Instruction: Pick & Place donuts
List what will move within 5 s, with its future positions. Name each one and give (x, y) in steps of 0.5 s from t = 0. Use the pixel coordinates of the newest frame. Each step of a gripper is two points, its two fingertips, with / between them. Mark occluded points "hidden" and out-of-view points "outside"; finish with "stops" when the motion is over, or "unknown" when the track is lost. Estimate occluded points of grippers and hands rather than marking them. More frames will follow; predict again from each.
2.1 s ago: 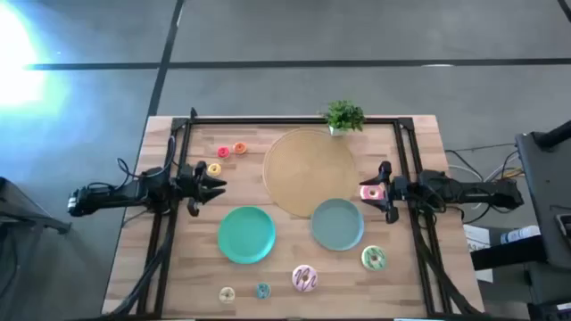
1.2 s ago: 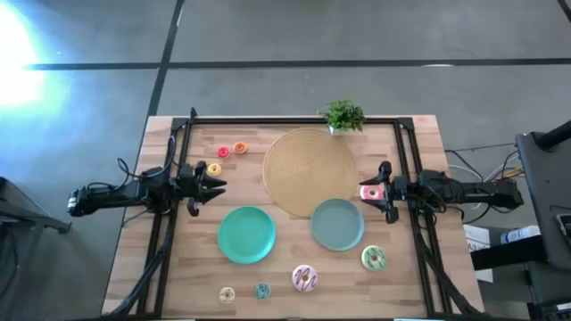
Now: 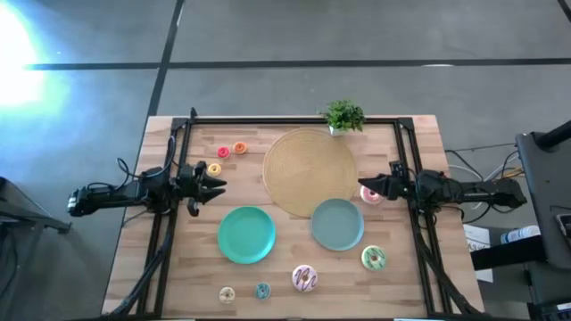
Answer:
large pink donut: (372, 193) (372, 193) (372, 193) (372, 193) (372, 193) (369, 190) (358, 183) (348, 192) (339, 202) (334, 208) (333, 208)
robot's right gripper: (360, 182)/(358, 181) (360, 167)/(358, 168) (362, 182)/(373, 181) (373, 189)/(385, 186) (374, 193)/(384, 188) (370, 193)/(373, 191) (356, 184)/(356, 184) (341, 210)/(341, 209) (336, 206)/(342, 200) (346, 215)/(352, 205) (376, 246)/(380, 235)

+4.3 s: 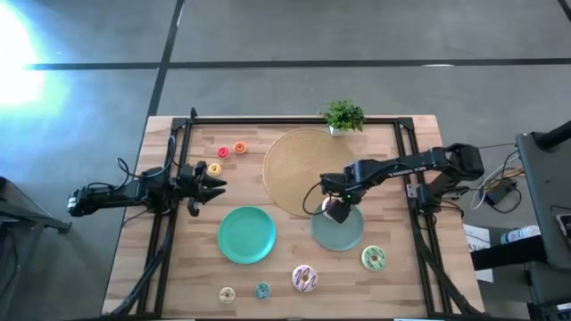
large green donut: (374, 258) (374, 257) (373, 257) (373, 257) (365, 248) (354, 233) (351, 227) stops
robot's left gripper: (226, 185)/(225, 190) (226, 185)/(225, 190) (226, 185)/(225, 190) (226, 185)/(225, 190) (226, 185)/(225, 190) (226, 185)/(225, 190) (226, 185)/(225, 190) (226, 184)/(225, 189) (220, 168)/(217, 168) (220, 164)/(218, 164) (228, 174)/(226, 174)
robot's right gripper: (342, 211)/(349, 202) (368, 235)/(373, 225) (375, 254)/(379, 244) (376, 256)/(379, 246) (364, 238)/(365, 238) (354, 227)/(357, 225) (355, 227)/(362, 219) (351, 229)/(356, 220) (350, 229)/(355, 220) (337, 230)/(341, 222) (327, 249)/(327, 238)

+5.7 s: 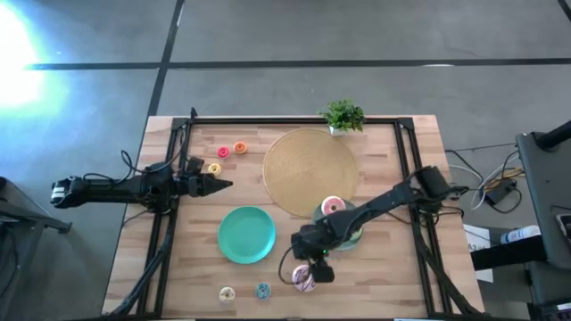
large lilac striped donut: (304, 278) (304, 278) (304, 278) hidden hidden hidden (330, 229) stops
robot's left gripper: (233, 184)/(232, 185) (234, 187)/(233, 187) (234, 187)/(233, 188) (234, 187)/(233, 188) (234, 187)/(233, 188) (234, 187)/(233, 188) (232, 181)/(233, 181) (234, 155)/(238, 157) (240, 146)/(244, 148) stops
robot's right gripper: (309, 273)/(306, 261) (305, 278)/(303, 265) (301, 276)/(301, 266) (321, 240)/(322, 239) (337, 230)/(339, 227) (331, 225)/(338, 216) (320, 212)/(327, 203) (319, 204)/(326, 195) (320, 202)/(328, 194) (324, 201)/(331, 192) (324, 200)/(332, 191)

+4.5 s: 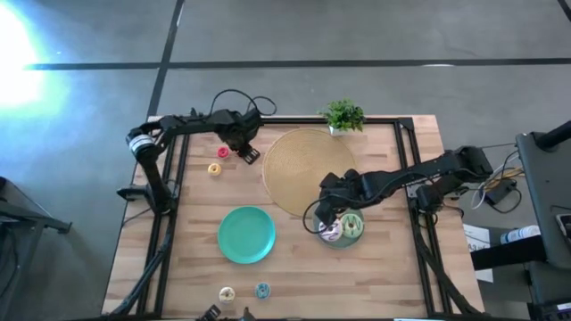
small orange-red donut: hidden hidden hidden hidden (271, 198) (273, 197) (272, 198) (273, 205) (265, 222) (260, 237) (262, 235)
robot's left gripper: (241, 148)/(244, 151) (240, 147)/(242, 150) (247, 148)/(247, 148) (250, 177)/(250, 177) (265, 193)/(265, 193) (271, 194)/(271, 194) (269, 198)/(269, 198) (266, 193)/(266, 195) (240, 183)/(243, 189) (224, 183)/(227, 189) (222, 187)/(226, 192)
robot's right gripper: (324, 201)/(331, 192) (324, 200)/(332, 191) (315, 199)/(322, 190) (288, 187)/(290, 176) (278, 196)/(278, 184) (277, 202)/(275, 190) (274, 204)/(273, 195) (274, 204)/(274, 204) (266, 223)/(266, 222) (259, 241)/(260, 239) (265, 234)/(268, 226)

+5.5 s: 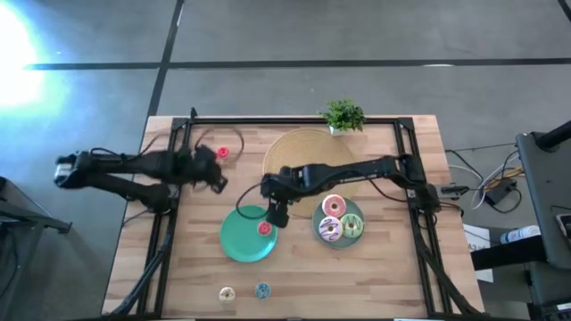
small hot pink donut: (223, 152) (223, 152) (224, 152) (229, 165) (236, 188) (244, 210) (245, 213) (246, 216) stops
small yellow donut: hidden (214, 169) (214, 169) (214, 169) (214, 169) (214, 169) (214, 169) (214, 169) (215, 171) (221, 180) (226, 190)
robot's left gripper: (212, 165)/(217, 169) (211, 144)/(216, 145) (219, 148)/(224, 149) (224, 149)/(225, 149) (233, 164)/(233, 164) (245, 206)/(245, 206) (247, 212)/(249, 215) (224, 186)/(229, 190) (209, 163)/(215, 164) (211, 168)/(217, 170) (222, 170)/(223, 170)
robot's right gripper: (271, 207)/(274, 196) (281, 200)/(285, 190) (282, 198)/(286, 188) (284, 198)/(288, 189) (284, 197)/(288, 188) (283, 197)/(286, 190) (282, 203)/(286, 196) stops

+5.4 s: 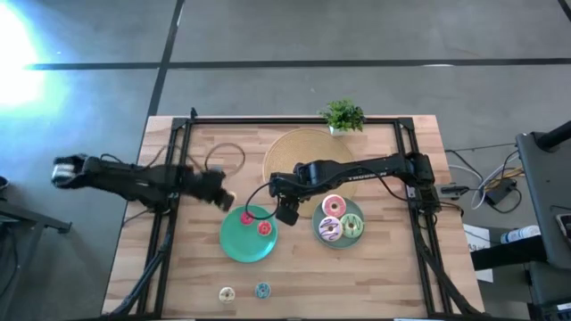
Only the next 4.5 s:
small yellow donut: (230, 197) (232, 209) (233, 221) (234, 228) (234, 228) (234, 228) (234, 228) (234, 228) (234, 228) hidden
small cream donut: (227, 294) (227, 294) (227, 294) (227, 294) (227, 294) (227, 294) (228, 292) (231, 289) (240, 270) (257, 237)
robot's left gripper: (231, 196)/(231, 196) (230, 223)/(230, 223) (232, 226)/(236, 229) (226, 246)/(228, 251) (222, 280)/(223, 286) (225, 286)/(226, 292) (223, 292)/(225, 299) (227, 293)/(228, 298) (238, 272)/(238, 272) (259, 233)/(259, 234)
robot's right gripper: (285, 202)/(288, 195) (284, 201)/(287, 195) (284, 204)/(287, 198) (287, 211)/(290, 204) (296, 218)/(298, 211) (301, 227)/(302, 220) (300, 228)/(301, 221) (298, 227)/(299, 220) (300, 227)/(302, 220) (308, 229)/(310, 222)

